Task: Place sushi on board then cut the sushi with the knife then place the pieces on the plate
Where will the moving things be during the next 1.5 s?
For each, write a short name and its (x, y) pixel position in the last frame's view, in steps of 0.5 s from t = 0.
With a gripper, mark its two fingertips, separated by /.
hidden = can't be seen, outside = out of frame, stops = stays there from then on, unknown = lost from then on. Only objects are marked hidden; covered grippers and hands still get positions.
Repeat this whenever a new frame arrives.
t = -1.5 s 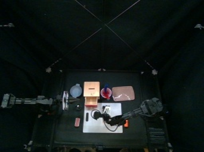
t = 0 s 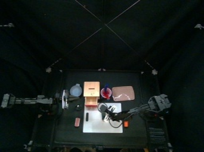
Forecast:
robot's left gripper: (78, 98)/(78, 99) (78, 96)/(78, 97) (78, 94)/(78, 96) (78, 94)/(78, 95)
robot's right gripper: (104, 117)/(107, 110) (112, 103)/(116, 97) (110, 99)/(112, 92) (106, 101)/(107, 93)

